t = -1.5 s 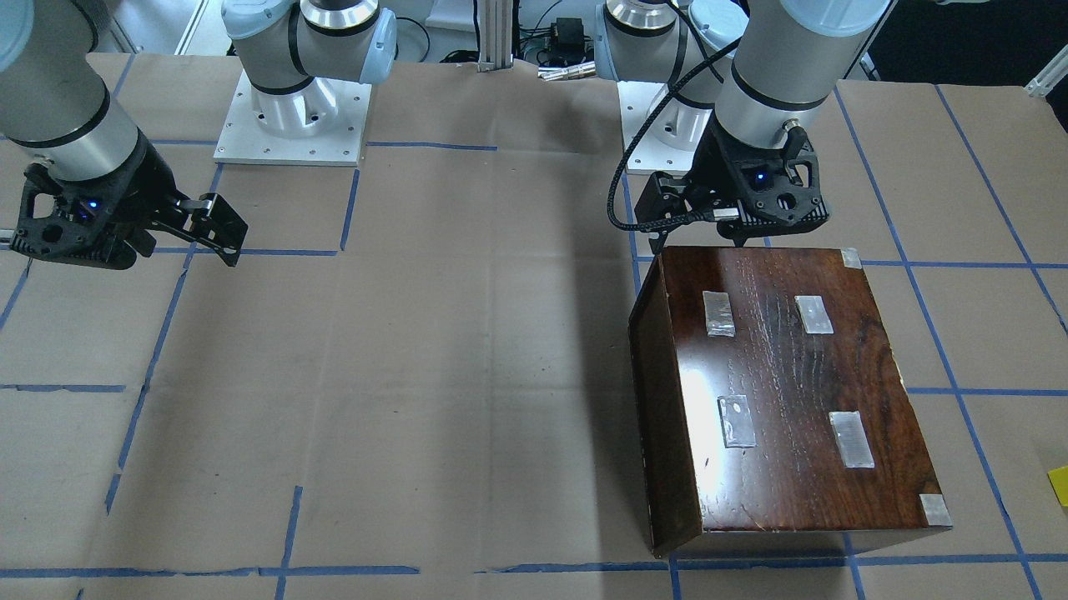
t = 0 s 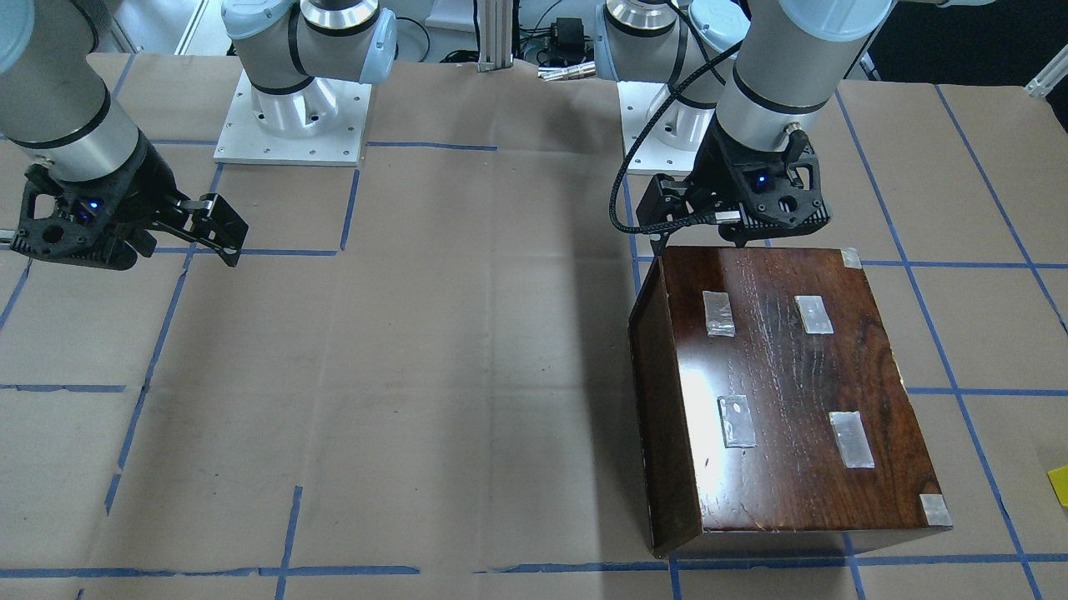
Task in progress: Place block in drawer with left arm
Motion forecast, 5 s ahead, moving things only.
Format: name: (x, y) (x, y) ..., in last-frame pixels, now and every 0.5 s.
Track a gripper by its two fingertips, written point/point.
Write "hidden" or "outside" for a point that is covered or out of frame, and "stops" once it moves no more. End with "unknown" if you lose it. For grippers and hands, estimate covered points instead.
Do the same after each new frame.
robot's left gripper: (732, 243)/(658, 249) (734, 240)/(659, 247) (736, 241)/(662, 248) (737, 241)/(662, 248) (763, 253)/(689, 263) (877, 277)/(807, 288) (974, 320)/(913, 327) (986, 370)/(937, 368) (963, 388)/(921, 386) (949, 393)/(910, 389) (934, 393)/(895, 388)

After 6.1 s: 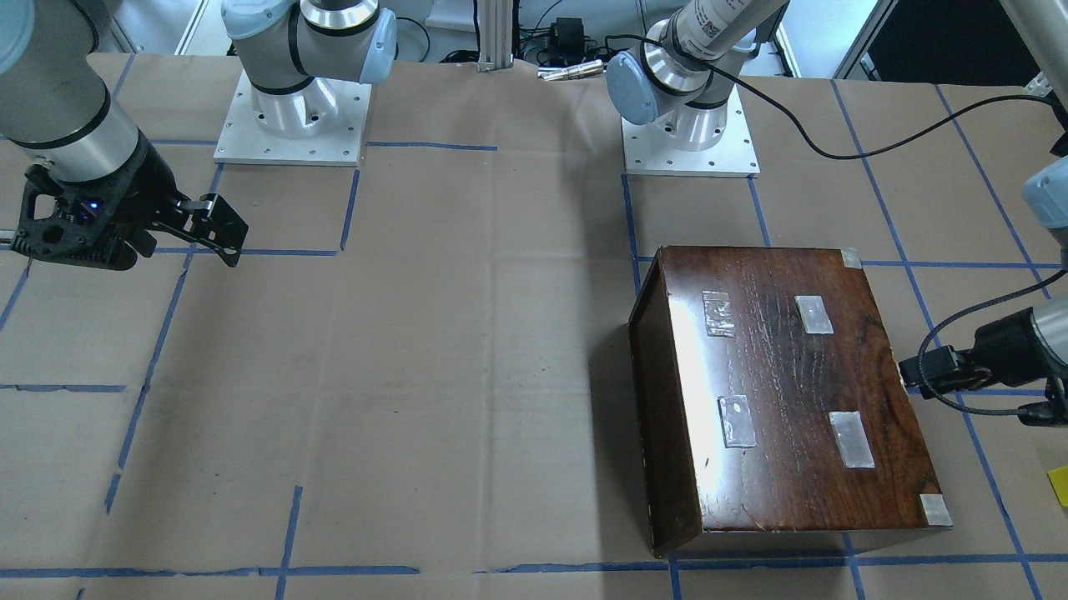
light wooden drawer: hidden (843, 390) (859, 390) (878, 391) (897, 392) (912, 392) (926, 393) (940, 394) (954, 395) stops
robot's left gripper: (918, 392)/(879, 388) (933, 381)/(889, 378) (954, 377)/(908, 377) (974, 380)/(928, 380) (994, 371)/(951, 375) (1010, 371)/(968, 376) (1024, 373)/(982, 378) (1036, 370)/(995, 376) (1050, 371)/(1009, 378) (1064, 366)/(1020, 373) (1065, 370)/(1019, 375)

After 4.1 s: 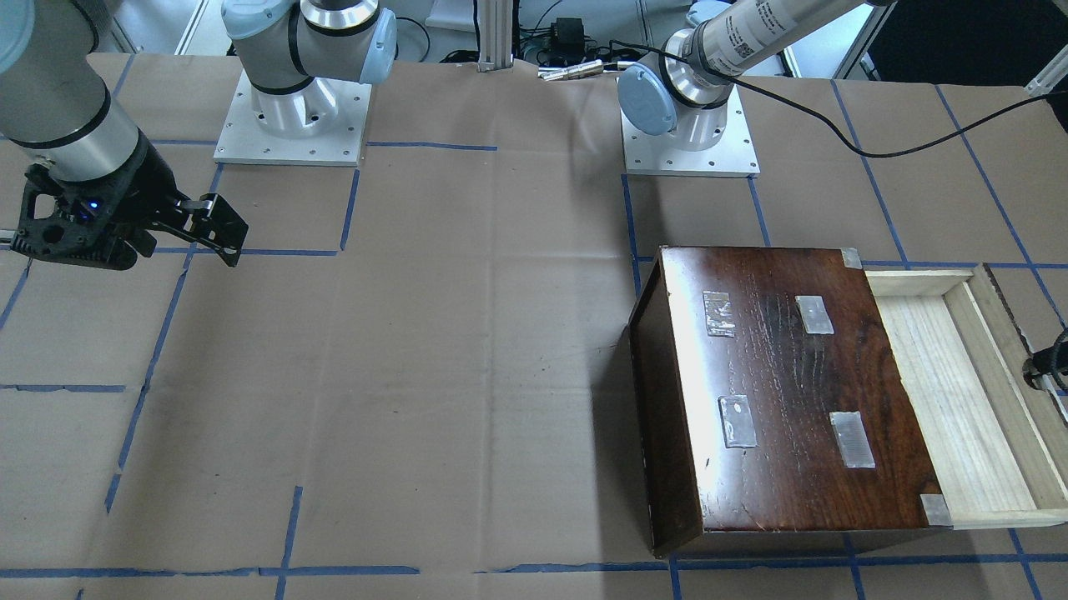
robot's left gripper: (1056, 370)/(1014, 377) (1061, 367)/(1017, 374) outside/(1025, 372) outside/(1039, 362) outside/(1037, 364) outside outside outside outside/(1065, 483) outside/(1056, 484) outside

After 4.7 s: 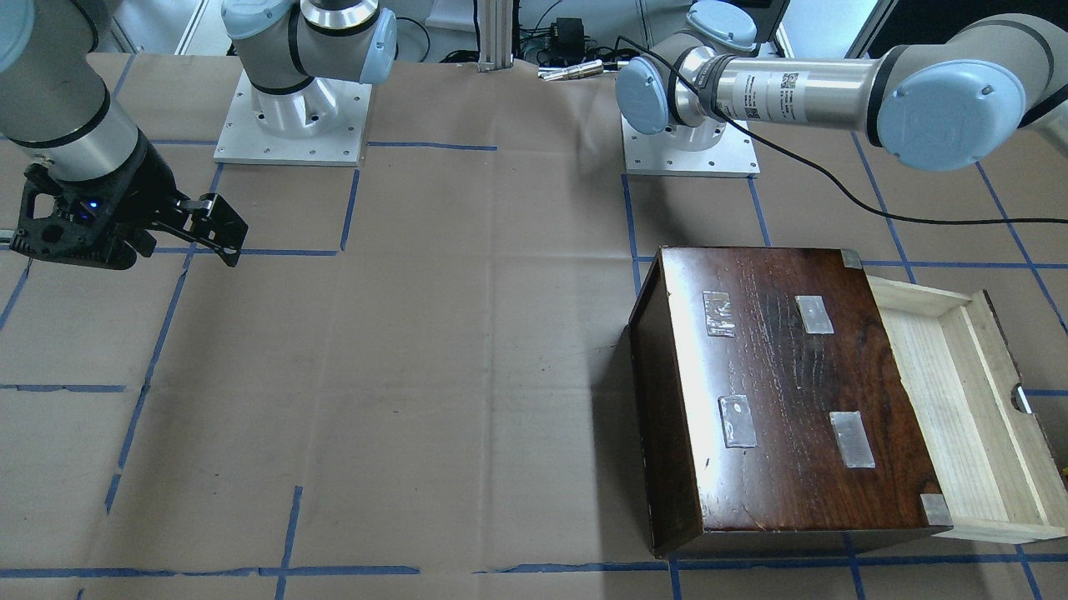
yellow block: hidden hidden (998, 358) (976, 370) (939, 391) stops
robot's left gripper: outside/(1064, 484) outside (1065, 355)/(1031, 353) (972, 370)/(939, 368) (942, 387)/(910, 385) (935, 392)/(903, 390) (934, 392)/(902, 390) (942, 390)/(897, 387) (990, 373)/(931, 370) (962, 337)/(889, 336) (818, 301)/(744, 304)

